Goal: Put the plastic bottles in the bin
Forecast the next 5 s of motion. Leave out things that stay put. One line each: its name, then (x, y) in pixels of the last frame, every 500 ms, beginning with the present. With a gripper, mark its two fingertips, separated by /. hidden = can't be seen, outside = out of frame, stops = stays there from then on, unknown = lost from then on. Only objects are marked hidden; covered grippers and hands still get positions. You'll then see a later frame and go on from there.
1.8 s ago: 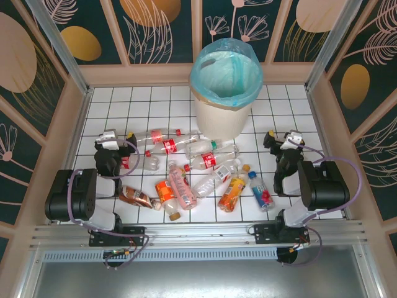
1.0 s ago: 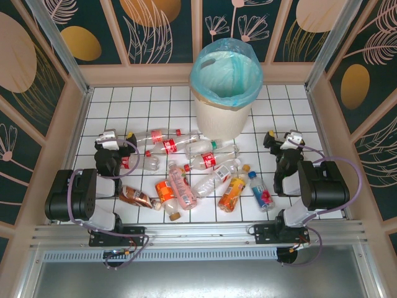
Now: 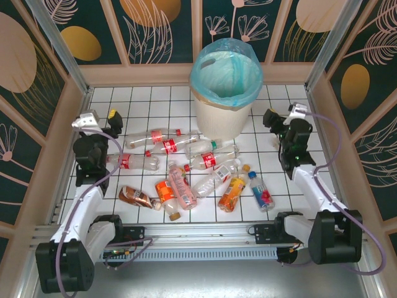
yellow-orange juice bottle: (233, 190) (233, 190) (233, 190) (233, 190) (233, 190) (233, 190) (244, 194) (248, 197) stops
robot's left gripper: (92, 113)/(112, 109) (171, 113)/(185, 127) (227, 155)/(231, 174) (233, 158)/(236, 178) stops
robot's right gripper: (271, 110)/(289, 115) (254, 133)/(266, 136) (255, 150)/(265, 152) (253, 165)/(263, 168) (249, 167)/(259, 169) (248, 171)/(258, 172) (249, 173)/(258, 174) (248, 174)/(257, 175) (249, 173)/(259, 175) (248, 174)/(260, 176) (251, 173)/(260, 174)

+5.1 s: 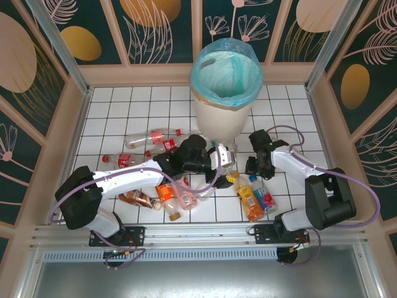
yellow-orange juice bottle: (249, 199) (249, 199) (249, 199) (252, 200) (253, 201) (253, 201) (253, 201) (253, 201) (253, 201) (251, 196) (246, 131)
robot's left gripper: (233, 158)/(236, 179) (233, 158)/(236, 179) (233, 159)/(236, 180) (233, 159)/(236, 180) (233, 159)/(236, 180) (231, 160)/(234, 181) (225, 155)/(228, 178) (219, 149)/(224, 173) (219, 149)/(224, 173) (217, 147)/(223, 170) (186, 102)/(207, 120)
robot's right gripper: (250, 172)/(262, 174) (250, 173)/(262, 175) (246, 176)/(258, 176) (246, 179)/(258, 179) (247, 171)/(258, 171) (231, 172)/(242, 170) (225, 180)/(236, 177) (226, 183)/(237, 180) (227, 183)/(235, 180) (226, 173)/(232, 171) (217, 103)/(224, 101)

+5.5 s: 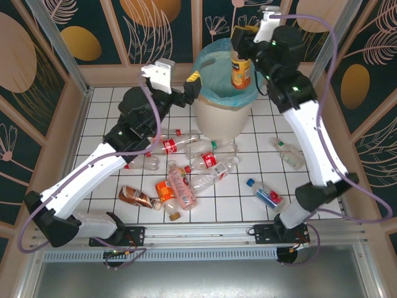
yellow-orange juice bottle: (241, 66) (220, 84) hidden hidden hidden hidden hidden hidden hidden hidden hidden
clear white-capped bottle: (213, 176) (213, 176) (213, 176) (213, 176) (213, 176) (213, 176) (213, 176) (214, 176) (215, 176) (215, 176) (221, 159)
robot's left gripper: (170, 64)/(196, 72) (183, 92)/(205, 101) (180, 88)/(203, 97) (189, 87)/(209, 97) (235, 140)/(242, 162) (232, 147)/(235, 172) (229, 142)/(235, 167) (229, 142)/(235, 167) (229, 143)/(235, 168) (229, 143)/(235, 168) (224, 136)/(233, 160)
robot's right gripper: (237, 28)/(244, 28) (214, 57)/(220, 57) (203, 54)/(213, 53) (217, 62)/(229, 62) (265, 127)/(276, 129) (241, 158)/(249, 163) (236, 158)/(243, 164) (232, 159)/(238, 165) (230, 157)/(235, 163) (232, 158)/(234, 162) (243, 140)/(246, 143)

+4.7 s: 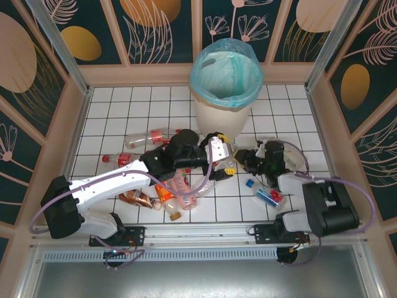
clear white-capped bottle: (216, 176) (225, 143) (236, 102) (231, 76) (228, 84) (225, 90) (224, 93) stops
robot's left gripper: (229, 143)/(235, 168) (211, 120)/(228, 141) (166, 100)/(193, 110) (171, 101)/(197, 112) (174, 102)/(200, 113) (176, 103)/(201, 114) (173, 102)/(198, 112) (145, 151)/(166, 152) (142, 175)/(162, 172) (136, 174)/(155, 170) (135, 174)/(155, 170)
robot's right gripper: (234, 155)/(236, 158) (251, 130)/(254, 132) (266, 72)/(272, 73) (241, 46)/(248, 46) (227, 61)/(234, 59) (217, 49)/(230, 45) (213, 98)/(225, 93) (194, 145)/(202, 140) (179, 162)/(185, 152) (168, 163)/(176, 157) (166, 166)/(175, 161)

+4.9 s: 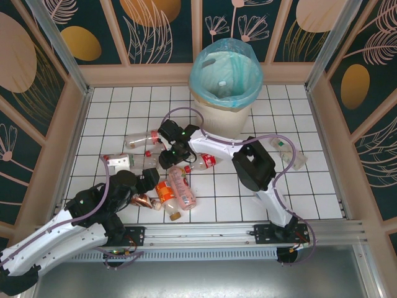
pink bottle: (182, 186) (181, 187) (181, 186) (181, 186) (182, 185) (185, 180) (185, 168) (187, 139) (213, 96) (234, 65) (233, 74)
robot's left gripper: (135, 174)/(155, 170) (135, 174)/(155, 170) (134, 174)/(154, 170) (134, 174)/(153, 169) (134, 174)/(154, 169) (132, 172)/(152, 168) (126, 157)/(147, 153) (103, 110)/(127, 104) (123, 70)/(152, 68) (162, 57)/(191, 59) (180, 63)/(208, 68)
robot's right gripper: (165, 165)/(175, 160) (166, 166)/(174, 162) (165, 161)/(173, 156) (167, 164)/(177, 158) (166, 165)/(175, 160) (168, 164)/(174, 162) (167, 147)/(171, 145) (164, 106)/(169, 104) (204, 52)/(210, 49) (245, 17)/(251, 15) (236, 45)/(241, 43)

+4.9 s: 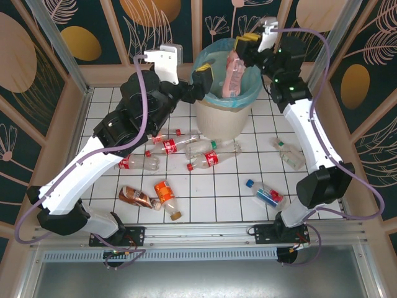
robot's left gripper: (179, 60)/(207, 65) (184, 71)/(210, 76) (184, 74)/(211, 78) (182, 73)/(210, 78) (157, 107)/(181, 107) (141, 159)/(162, 156) (152, 171)/(172, 170) (145, 175)/(164, 172) (142, 177)/(160, 173) stops
robot's right gripper: (238, 38)/(244, 36) (234, 54)/(239, 51) (228, 61)/(234, 58) (228, 57)/(235, 53) (204, 74)/(210, 66) (191, 158)/(195, 148) (193, 179)/(195, 167) (189, 174)/(191, 161) (189, 173)/(189, 161) (190, 171)/(190, 161) (187, 165)/(188, 159)

